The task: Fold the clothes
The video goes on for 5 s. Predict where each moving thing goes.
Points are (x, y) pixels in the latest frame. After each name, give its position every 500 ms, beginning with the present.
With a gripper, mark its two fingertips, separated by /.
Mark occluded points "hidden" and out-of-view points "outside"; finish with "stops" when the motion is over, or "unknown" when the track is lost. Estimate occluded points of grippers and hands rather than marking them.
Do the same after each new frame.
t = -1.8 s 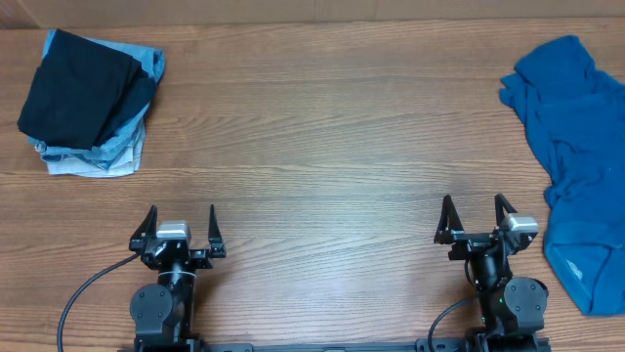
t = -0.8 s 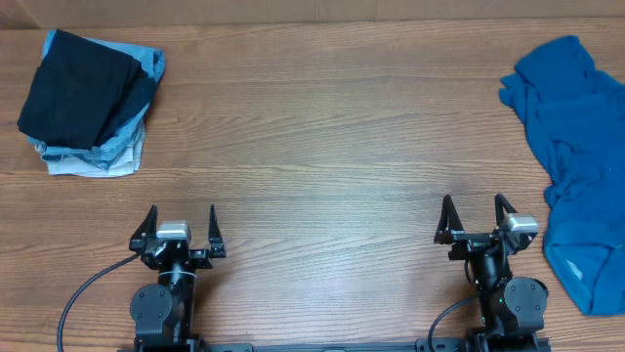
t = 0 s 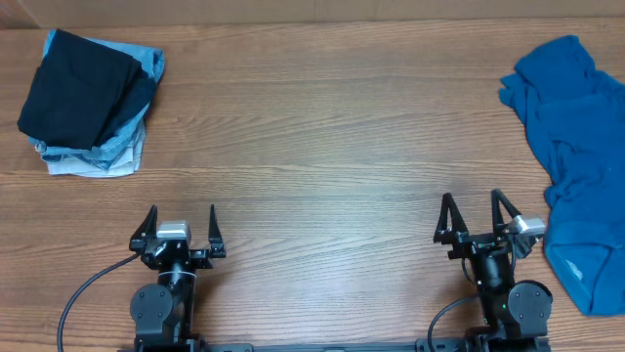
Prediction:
blue polo shirt: (588, 161) (588, 161) (588, 161) (588, 161) (588, 161) (588, 161) (582, 152) (440, 117) (405, 110) (373, 98) (370, 92)
robot's left gripper: (156, 209)/(210, 207) (156, 209)/(210, 207) (156, 209)/(210, 207) (156, 209)/(210, 207) (156, 209)/(210, 207) (156, 209)/(210, 207) (156, 209)/(210, 207) (156, 209)/(210, 207) (156, 209)/(210, 207) (156, 209)/(210, 207) (179, 203)/(229, 209)
robot's right gripper: (447, 197)/(494, 192) (517, 129)/(577, 146) (607, 140)/outside (588, 172)/(605, 194) (556, 176)/(576, 196) (557, 190)/(558, 192) (592, 142)/(592, 142) (435, 70)/(435, 70) (353, 81)/(353, 81) (334, 56)/(339, 55) (331, 71)/(368, 65)

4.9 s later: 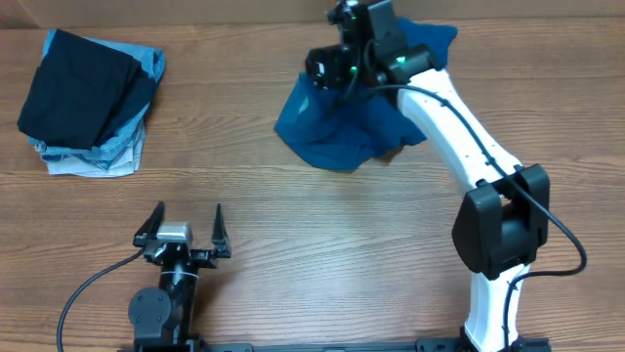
blue polo shirt: (370, 92) (370, 92) (370, 92) (370, 92) (369, 95) (366, 101) (362, 108) (362, 108) (362, 108) (374, 89) (357, 95)
robot's left gripper: (162, 205)/(215, 205) (193, 176)/(242, 179) (331, 137)/(357, 149) (325, 153)/(344, 173) (321, 156)/(321, 156) (320, 99)/(320, 99) (268, 99)/(281, 105) (254, 163)/(291, 171) (271, 178)/(281, 180) (315, 84)/(317, 85) (295, 82)/(297, 82)
robot's right gripper: (306, 70)/(343, 60) (432, 78)/(470, 88) (454, 90)/(497, 102) (454, 90)/(499, 103) (455, 90)/(499, 103) (452, 119)/(497, 132) (443, 122)/(485, 136) (443, 120)/(485, 134) (442, 119)/(485, 134) (438, 127)/(479, 141) (430, 134)/(470, 145)

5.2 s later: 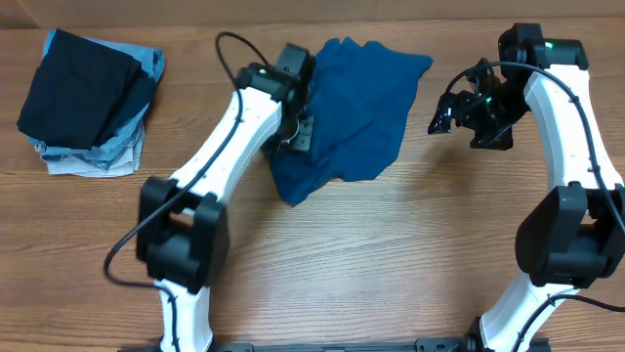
blue polo shirt: (344, 115) (344, 115) (347, 107) (346, 88) (329, 84) (384, 68) (359, 67) (338, 66) (333, 65) (336, 65) (351, 67)
robot's left gripper: (281, 145)/(297, 147) (285, 137)/(292, 138) (313, 54)/(313, 54) outside outside outside outside outside outside outside outside
robot's right gripper: (430, 133)/(470, 145) (429, 131)/(470, 142) (426, 132)/(459, 140) (406, 122)/(444, 123) (430, 113)/(470, 118) (452, 111)/(493, 123) (443, 122)/(474, 126) (376, 156)/(397, 137) (366, 158)/(384, 141) (372, 153)/(372, 152) (424, 112)/(424, 112)

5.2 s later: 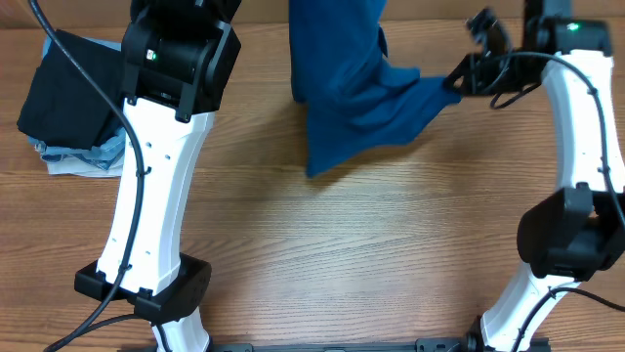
blue polo shirt: (355, 67) (391, 43) (390, 42) (394, 39) (418, 12) (397, 67) (375, 95) (369, 102) (369, 112) stops
robot's left gripper: outside outside outside outside outside outside (237, 78)/(237, 78) (236, 113)/(236, 113) (221, 145)/(221, 145) (191, 122)/(238, 119) (259, 72)/(302, 70)
robot's right gripper: (448, 83)/(448, 83) (604, 14)/(604, 14) outside outside outside (568, 28)/(568, 28) (498, 76)/(498, 76) (487, 160)/(487, 160) (456, 221)/(456, 221) (447, 217)/(475, 230) (424, 95)/(460, 87)

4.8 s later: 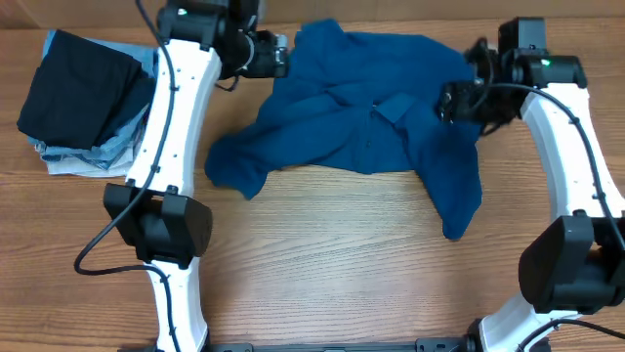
blue polo shirt: (369, 114) (369, 114) (369, 114) (369, 117) (370, 122) (371, 126) stops
robot's left gripper: (242, 68)/(284, 64) (257, 73)/(301, 72) (254, 72)/(294, 72) (242, 73)/(282, 72) (242, 84)/(281, 81) (244, 107)/(283, 103) (240, 106)/(280, 102) (218, 106)/(258, 98) stops
robot's right gripper: (436, 112)/(471, 113) (411, 111)/(435, 101) (417, 116)/(417, 116) (375, 165)/(376, 165) (367, 221)/(374, 219) (333, 141)/(358, 127) (305, 177)/(318, 171) (279, 238)/(300, 220) (297, 171)/(323, 150) (331, 163)/(350, 150) (329, 172)/(343, 160)

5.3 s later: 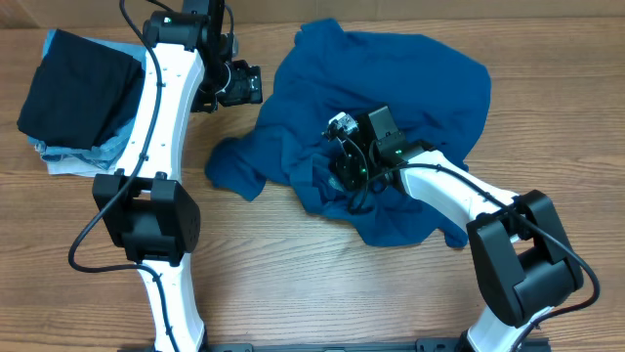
blue polo shirt: (369, 130) (368, 131) (366, 135) (364, 138) (364, 138) (364, 138) (364, 138) (368, 139) (372, 140) (387, 144) (389, 144)
robot's left gripper: (217, 108)/(258, 100) (222, 107)/(253, 101) (222, 108)/(253, 101) (257, 119)/(257, 119) (322, 166)/(322, 166) (355, 191)/(355, 191) (411, 200)/(411, 200) (401, 214)/(401, 214) (381, 225)/(381, 225) (310, 203)/(311, 203) (293, 174)/(293, 174)
robot's right gripper: (330, 172)/(337, 166) (328, 180)/(328, 180) (289, 235)/(291, 233) (312, 183)/(334, 166) (403, 106)/(418, 102) (458, 90)/(458, 90) (457, 71)/(458, 71) (453, 93)/(453, 93) (480, 113)/(480, 113) (496, 146)/(496, 146) (498, 150)/(498, 150)

